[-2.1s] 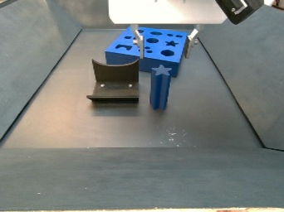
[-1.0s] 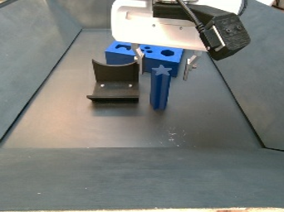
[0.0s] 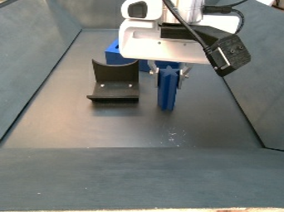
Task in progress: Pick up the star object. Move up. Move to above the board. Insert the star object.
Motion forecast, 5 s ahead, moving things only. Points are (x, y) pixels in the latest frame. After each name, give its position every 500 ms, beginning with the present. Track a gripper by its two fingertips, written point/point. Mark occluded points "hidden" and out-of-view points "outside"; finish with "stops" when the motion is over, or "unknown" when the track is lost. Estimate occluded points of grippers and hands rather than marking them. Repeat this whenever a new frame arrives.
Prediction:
blue star-shaped peg: (168, 89) (168, 87) (170, 84) (175, 73) (189, 50) (205, 22) (212, 0) (202, 0) hidden hidden hidden
gripper: (160, 85)/(176, 87) (160, 84)/(176, 86) (162, 81)/(178, 83) (167, 68)/(185, 70) (180, 42)/(202, 46) (195, 8)/(222, 14) outside outside outside outside outside

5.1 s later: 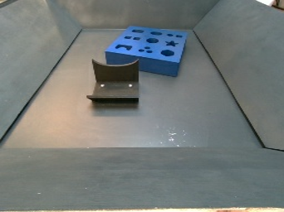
blue star-shaped peg: hidden hidden hidden hidden (175, 19) (173, 21) (170, 23) (168, 26) (170, 29) (170, 35) (170, 42)
gripper: outside outside outside outside (168, 16)/(180, 15) (168, 18)/(180, 18) (162, 20)/(174, 20) (162, 22)/(173, 23) (166, 24)/(178, 24) (165, 31)/(176, 32) (165, 40)/(176, 42)

